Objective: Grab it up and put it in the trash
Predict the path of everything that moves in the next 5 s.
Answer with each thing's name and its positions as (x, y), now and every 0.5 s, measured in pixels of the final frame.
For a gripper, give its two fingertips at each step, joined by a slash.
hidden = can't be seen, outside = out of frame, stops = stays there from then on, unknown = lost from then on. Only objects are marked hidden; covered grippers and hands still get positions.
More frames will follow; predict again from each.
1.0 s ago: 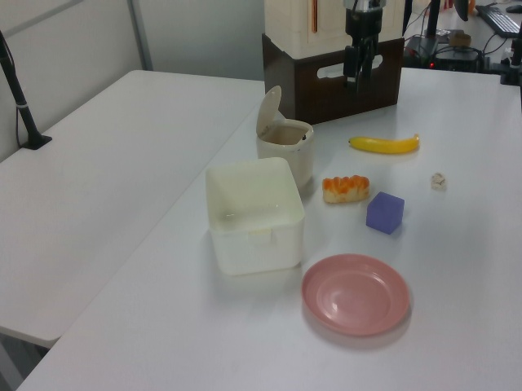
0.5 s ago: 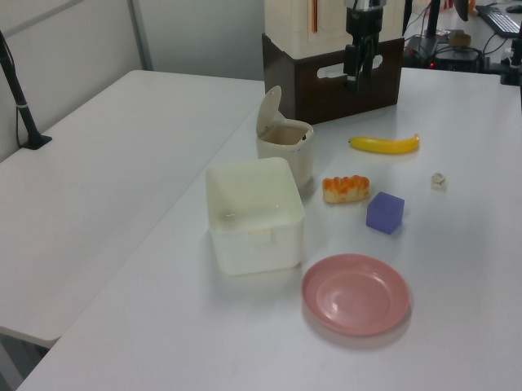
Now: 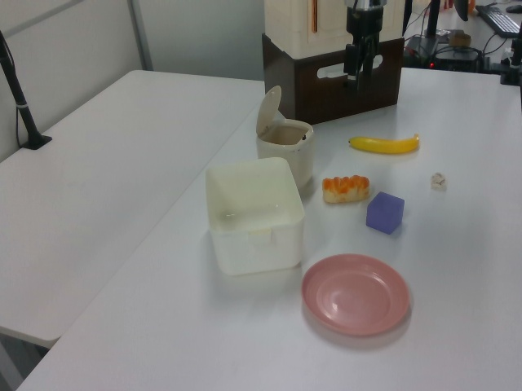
gripper: (367, 75)/(353, 89) (367, 75)/(353, 89) (367, 75)/(353, 88) (366, 75)/(353, 88) (364, 85)/(352, 99) (354, 120)/(348, 138) (382, 122)/(386, 139) (413, 132)/(418, 150) (424, 153)/(430, 171) (435, 167)/(444, 184) (434, 179)/(441, 191)

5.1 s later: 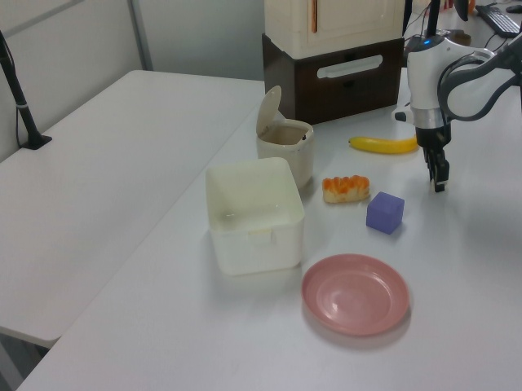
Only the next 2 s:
crumpled paper ball: (438, 182) (410, 149) (343, 89) hidden hidden
gripper: (435, 181)/(440, 191) (407, 149)/(409, 154) (338, 89)/(337, 93) (302, 107)/(288, 116) (314, 97)/(292, 107)

